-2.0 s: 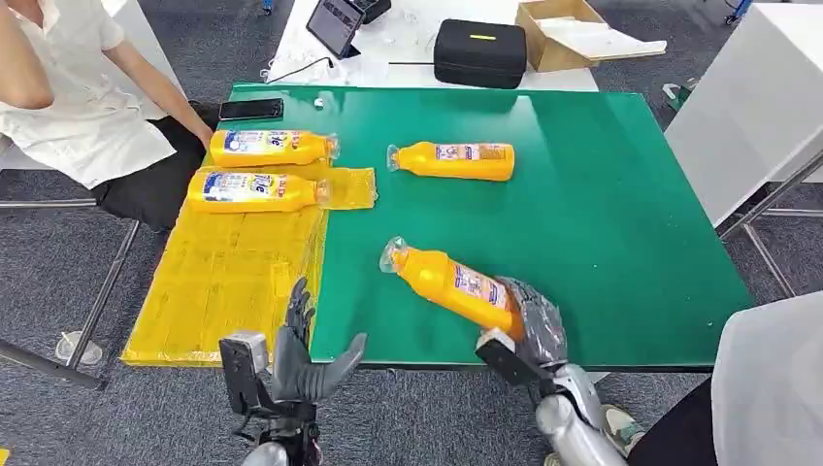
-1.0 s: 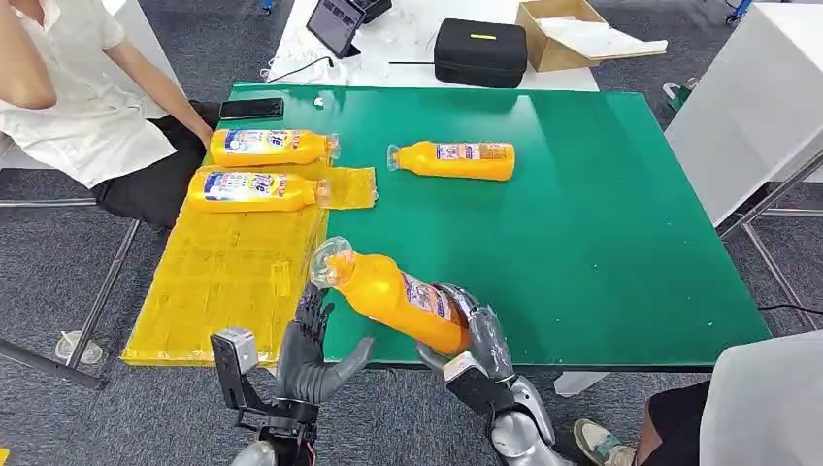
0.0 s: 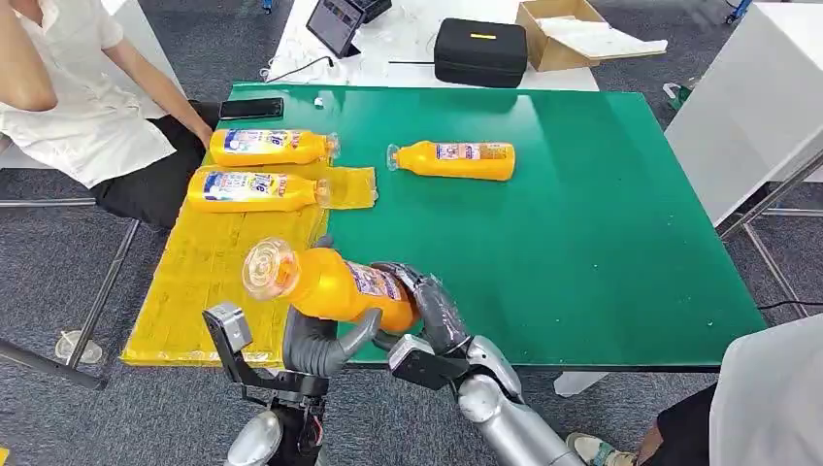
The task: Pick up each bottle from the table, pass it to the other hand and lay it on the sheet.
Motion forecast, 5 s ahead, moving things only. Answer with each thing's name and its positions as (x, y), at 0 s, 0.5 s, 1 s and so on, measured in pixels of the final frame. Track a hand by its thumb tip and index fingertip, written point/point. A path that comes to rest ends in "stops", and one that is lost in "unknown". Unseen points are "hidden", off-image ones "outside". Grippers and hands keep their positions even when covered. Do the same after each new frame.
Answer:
orange juice bottle: (337, 288) (328, 290) (315, 288) (210, 293) (219, 287) (265, 304) (293, 304) (301, 286) (302, 284) (300, 287) (299, 293)
orange juice bottle: (454, 161) (454, 161) (454, 161) (454, 161) (454, 161) (472, 218) (479, 279) stops
left robot hand: (378, 310)/(327, 237) (364, 300)/(314, 247) (355, 295)/(283, 255) (253, 295)/(171, 284) (251, 300)/(193, 263) (289, 323)/(283, 269) (315, 325)/(323, 278) (320, 306)/(334, 264) (321, 305)/(335, 260) (321, 307)/(333, 260) (340, 324)/(343, 258)
right robot hand: (373, 335)/(372, 265) (357, 346)/(358, 268) (358, 358)/(361, 278) (525, 353)/(579, 272) (562, 346)/(613, 259) (521, 328)/(554, 239) (491, 315)/(527, 231) (458, 308)/(513, 231) (448, 304)/(506, 231) (445, 304)/(504, 234) (449, 317)/(503, 247)
seated person's right hand: outside outside outside (275, 68)/(283, 55) (405, 145)/(422, 145) (423, 203)/(443, 213) (394, 236)/(412, 249) (314, 192)/(329, 196) (215, 225)/(224, 237) (194, 236)/(201, 250) (192, 235)/(199, 250)
standing person's hand: outside outside outside (815, 191)/(792, 203) (779, 151)/(752, 158) (765, 180)/(740, 186) (757, 203)/(735, 210) (754, 217)/(732, 226) (794, 189)/(772, 199) outside outside

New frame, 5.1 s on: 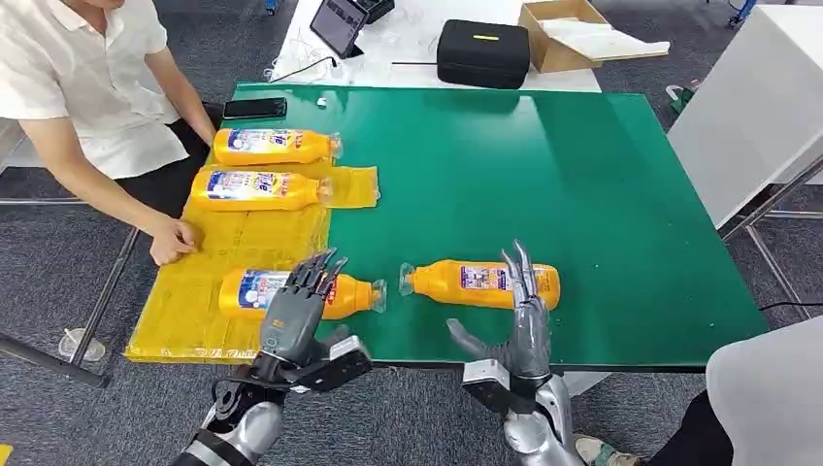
orange juice bottle: (482, 283) (482, 283) (482, 283) (482, 283) (482, 281) (480, 274) (478, 270) (474, 260) (468, 246) (363, 261) (334, 265)
left robot hand: (345, 328)/(346, 257) (375, 329)/(354, 249) (391, 316)/(353, 233) (395, 309)/(351, 227) (392, 301)/(341, 221) (391, 298)/(339, 219) (388, 295)/(332, 219) (380, 295)/(324, 230) (373, 303)/(327, 246) (377, 295)/(324, 245) (370, 284)/(335, 232)
right robot hand: (450, 321)/(503, 250) (475, 326)/(499, 255) (490, 327)/(509, 256) (499, 319)/(513, 252) (504, 311)/(518, 249) (504, 305)/(515, 253) (504, 306)/(514, 255) (497, 309)/(511, 256) (484, 303)/(507, 246) (396, 313)/(409, 246) (373, 317)/(384, 249)
seated person's right hand: (192, 234)/(198, 250) (228, 114)/(245, 130) (246, 94)/(268, 101) (243, 93)/(264, 104) (238, 100)/(267, 110) (235, 101)/(263, 109) (235, 101)/(262, 104) (240, 99)/(268, 102) (242, 100)/(265, 104) (238, 108)/(257, 118) (231, 105)/(251, 110)
standing person's hand: outside outside outside outside (811, 91)/(789, 76) (796, 103)/(774, 88) outside outside outside outside outside

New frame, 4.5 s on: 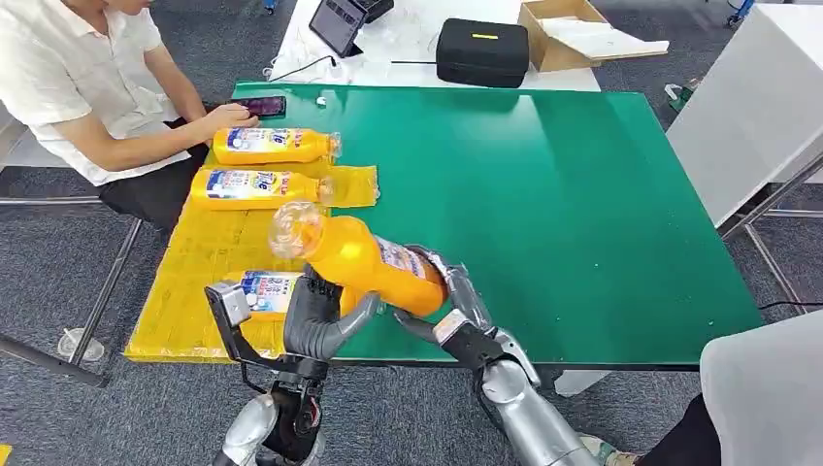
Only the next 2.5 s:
orange juice bottle: (298, 295) (298, 295) (298, 295) (298, 295) (281, 271) (255, 236)
orange juice bottle: (363, 261) (334, 265) (314, 266) (298, 263) (260, 249) (249, 239)
left robot hand: (377, 295)/(324, 245) (370, 284)/(335, 232) (363, 275)/(337, 228) (349, 270)/(307, 236) (306, 260)/(233, 227) (283, 250)/(216, 211)
right robot hand: (396, 313)/(409, 246) (373, 317)/(384, 249) (359, 332)/(371, 254) (365, 357)/(386, 264) (435, 343)/(477, 269) (512, 328)/(563, 265)
seated person's right hand: (238, 108)/(257, 118) (231, 105)/(251, 110) (227, 103)/(248, 104) (227, 141)/(243, 150) (219, 236)/(213, 261) (211, 207)/(201, 224)

